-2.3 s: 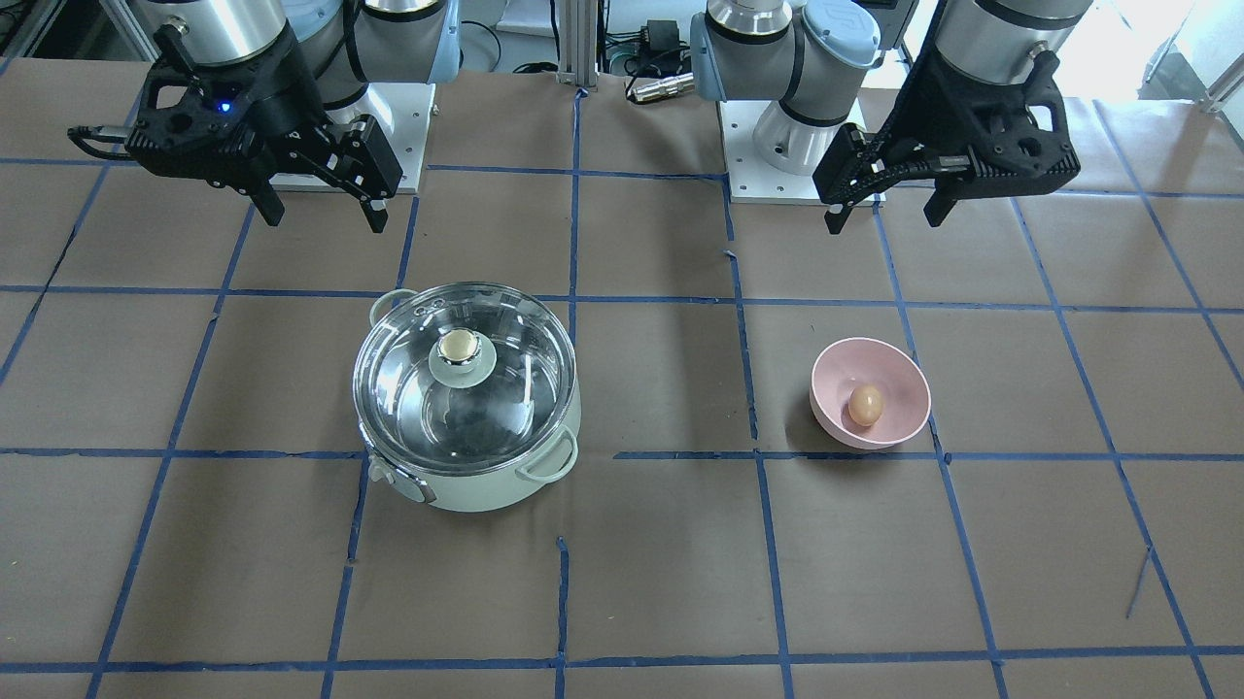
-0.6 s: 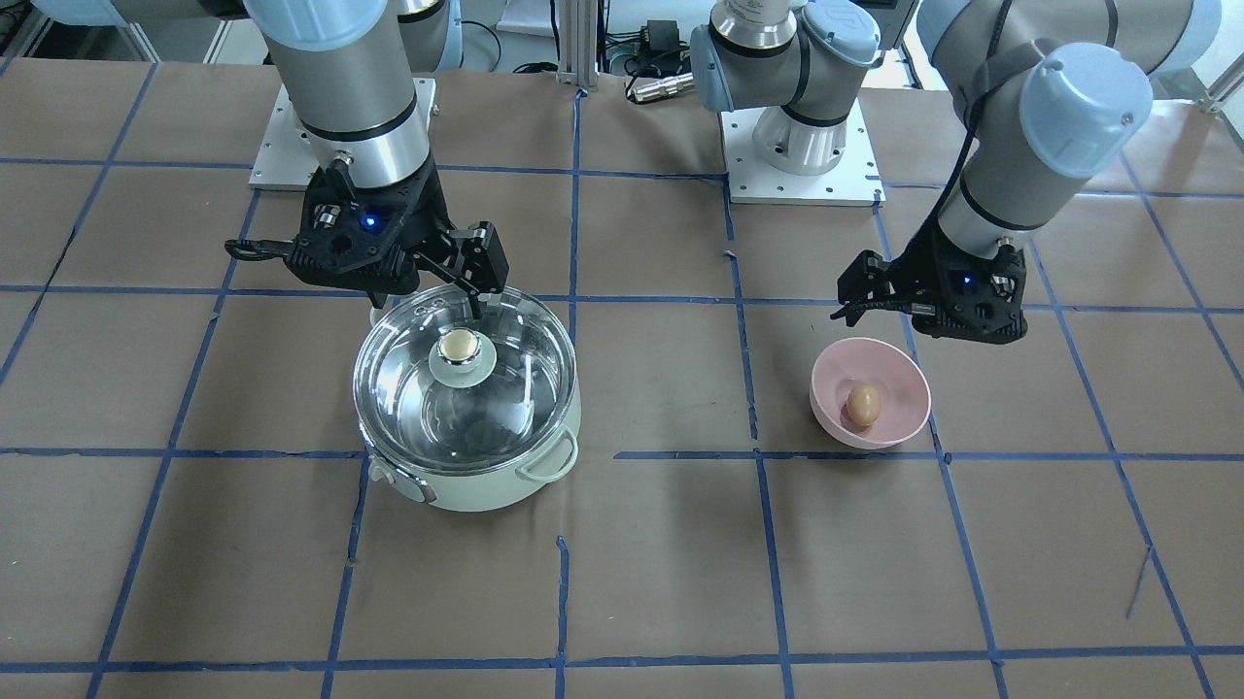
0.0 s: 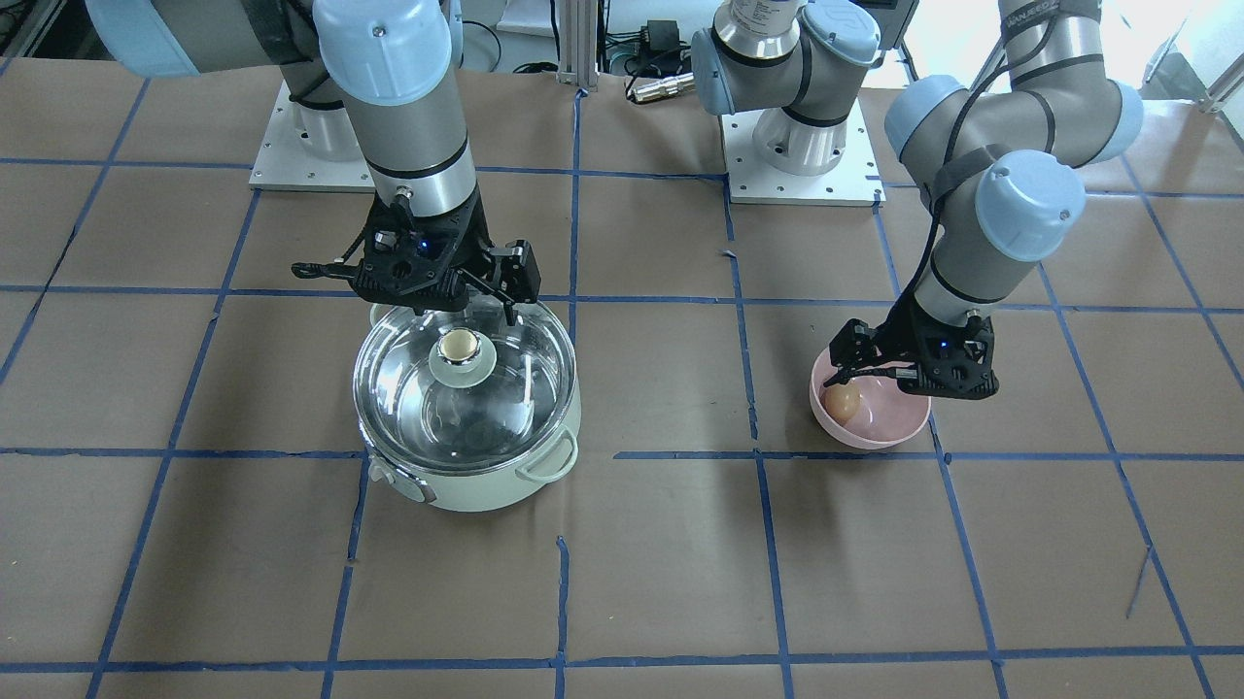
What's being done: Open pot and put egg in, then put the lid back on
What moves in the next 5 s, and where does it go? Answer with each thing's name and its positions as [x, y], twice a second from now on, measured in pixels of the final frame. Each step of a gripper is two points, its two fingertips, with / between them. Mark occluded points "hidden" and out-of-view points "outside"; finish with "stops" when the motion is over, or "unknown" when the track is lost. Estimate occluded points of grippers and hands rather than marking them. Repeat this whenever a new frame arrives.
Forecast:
glass pot lid with knob: [465, 377] [465, 377] [466, 377] [466, 377] [465, 377] [465, 377] [437, 378] [395, 381] [357, 382] [327, 380] [297, 378]
robot's left gripper: [914, 383]/[844, 378] [906, 387]/[840, 386] [901, 384]/[836, 386] [896, 387]/[833, 389] [895, 389]/[832, 391] [893, 392]/[830, 394] [894, 402]/[831, 401] [892, 406]/[830, 403] stops
robot's right gripper: [509, 320]/[425, 309] [513, 331]/[432, 323] [512, 341]/[437, 336] [505, 346]/[438, 342] [498, 350]/[425, 347] [494, 352]/[426, 349] [482, 355]/[438, 353] [458, 360]/[411, 357] [339, 350]/[285, 344] [298, 348]/[243, 340] [298, 346]/[243, 339]

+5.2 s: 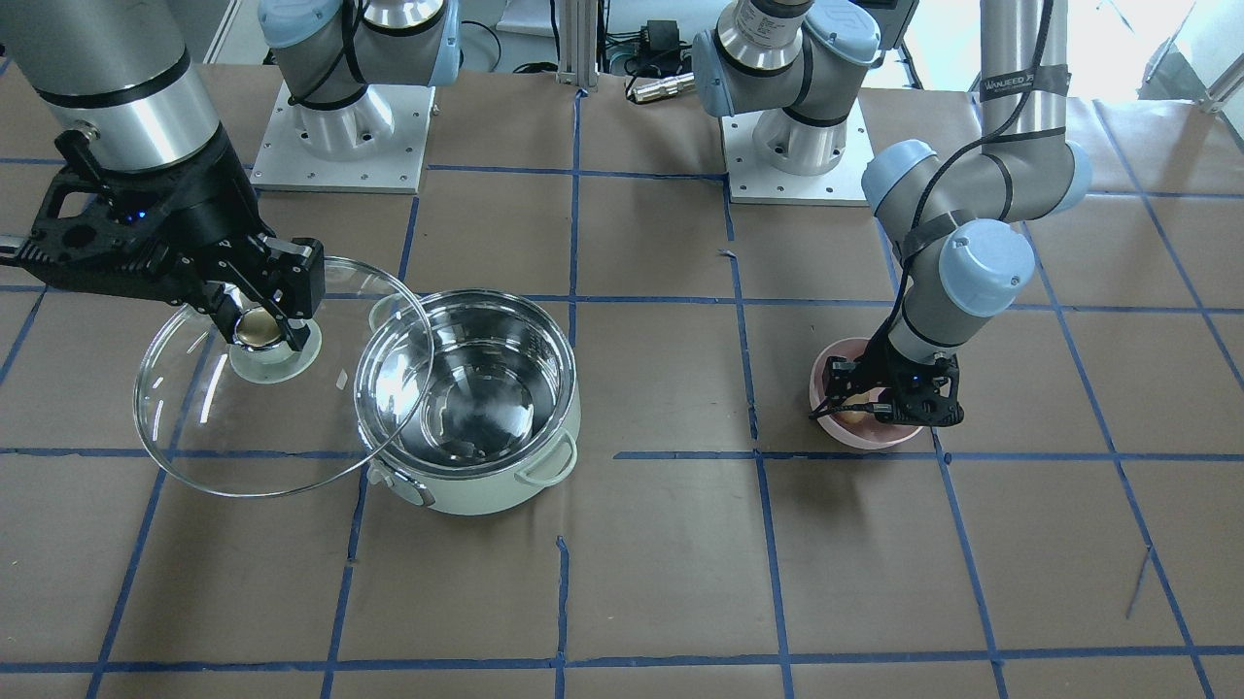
glass pot lid with knob: [284, 377] [289, 378] [289, 381] [288, 384] [250, 381] [215, 379] [201, 379] [204, 376] [211, 373] [219, 370] [234, 365]
brown egg: [857, 408] [859, 408] [864, 409] [870, 410] [767, 394] [655, 381] [554, 381] [510, 402] [492, 424] [492, 440] [492, 449]
robot's left gripper: [879, 405]/[833, 403] [870, 405]/[839, 403] [876, 407]/[844, 405] [888, 408]/[851, 405] [815, 402]/[774, 401] [673, 376]/[633, 379] [565, 378]/[525, 380] [519, 402]/[479, 406] [508, 428]/[469, 434] [508, 442]/[469, 448] [521, 441]/[465, 449]
robot's right gripper: [300, 346]/[245, 339] [304, 348]/[250, 342] [305, 355]/[250, 349] [304, 354]/[249, 348] [290, 354]/[234, 347] [226, 349]/[170, 343] [213, 349]/[157, 343] [213, 347]/[158, 341] [221, 347]/[167, 341] [228, 343]/[175, 337] [229, 342]/[176, 336]

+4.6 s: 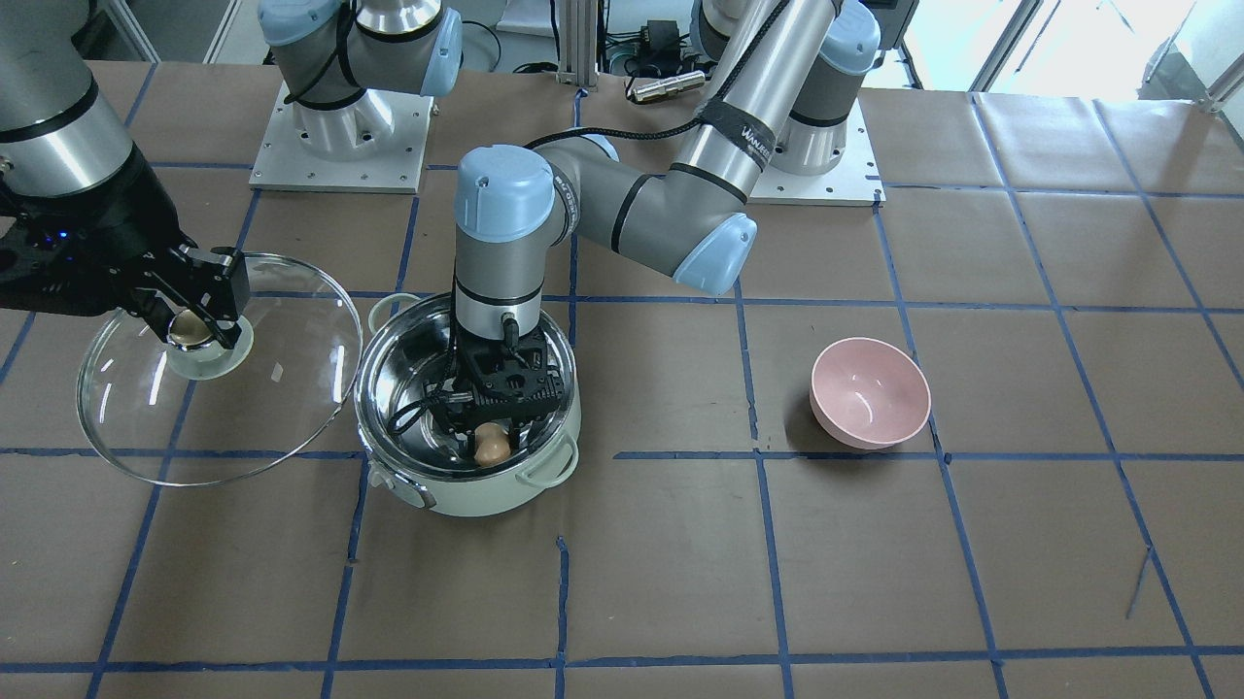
glass pot lid with knob: [222, 369] [239, 364] [256, 359] [331, 356] [421, 354] [443, 362] [466, 371] [474, 376] [471, 378] stops
robot's left gripper: [510, 446]/[471, 451] [529, 432]/[455, 441] [584, 396]/[501, 406] [719, 347]/[631, 354] [867, 257]/[777, 258] [904, 226]/[810, 224] [912, 224]/[817, 225] [911, 227]/[817, 228] [900, 229]/[807, 229] stops
robot's right gripper: [230, 342]/[177, 336] [229, 342]/[175, 336] [247, 334]/[195, 329] [339, 324]/[292, 319] [429, 329]/[386, 321] [468, 344]/[427, 335] [494, 353]/[453, 344] [493, 358]/[452, 349] stops

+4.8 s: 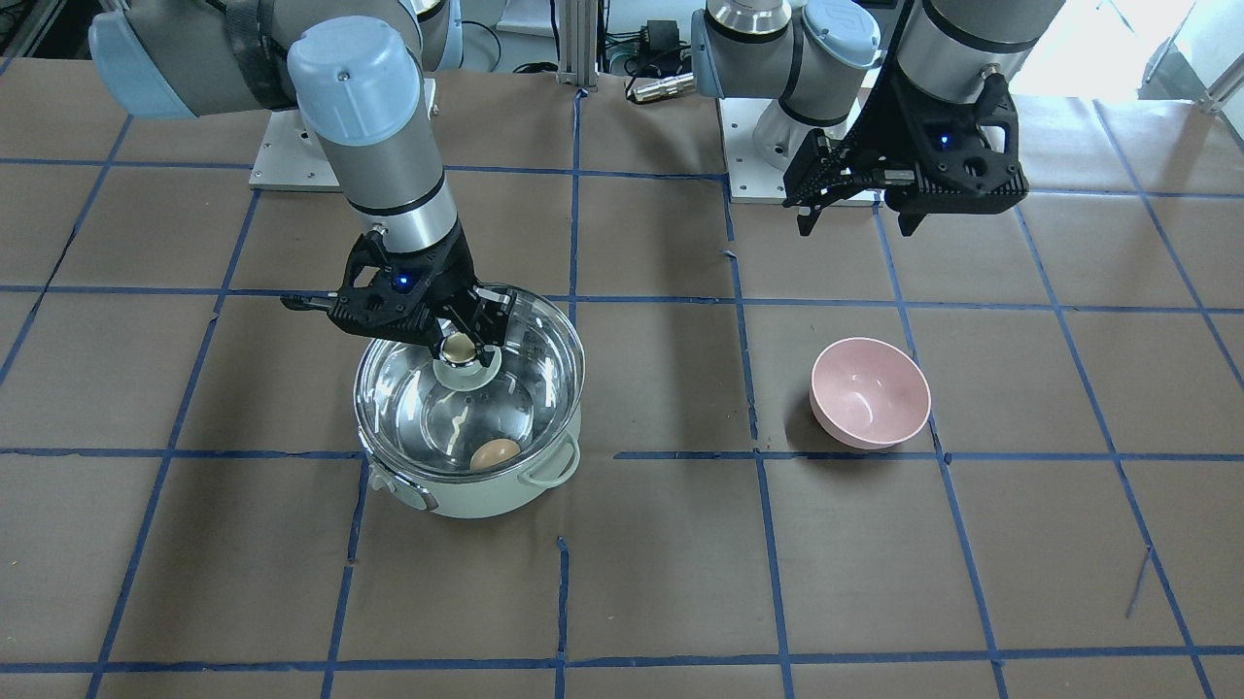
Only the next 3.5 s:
robot's right gripper: [485, 360]/[444, 353] [477, 364]/[436, 357] [459, 371]/[417, 363] [459, 370]/[417, 363] [465, 366]/[410, 356] [472, 363]/[393, 348] [403, 359]/[316, 342] [366, 278]/[274, 261]

